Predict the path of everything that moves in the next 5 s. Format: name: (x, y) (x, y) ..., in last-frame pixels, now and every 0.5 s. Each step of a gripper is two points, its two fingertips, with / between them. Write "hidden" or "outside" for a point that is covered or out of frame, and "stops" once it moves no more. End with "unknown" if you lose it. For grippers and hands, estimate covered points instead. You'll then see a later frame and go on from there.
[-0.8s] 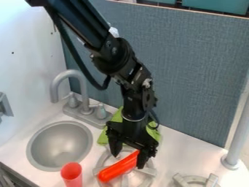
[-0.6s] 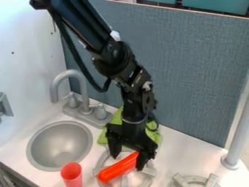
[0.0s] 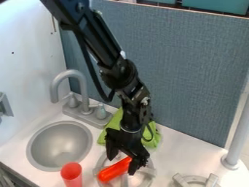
red toy sausage: (120, 166) (120, 166) (117, 167) (124, 170) (163, 184) (179, 185) (194, 185) (203, 186) (205, 186) (203, 186) hidden
black robot gripper: (110, 160)/(131, 175) (113, 163)/(130, 178) (113, 162)/(129, 175) (120, 166)/(136, 174) (155, 186)/(174, 186) (170, 186)/(188, 186) (185, 186)/(203, 186) (193, 186)/(211, 186) (195, 186)/(214, 186) (190, 186)/(211, 186) (179, 186)/(212, 186)

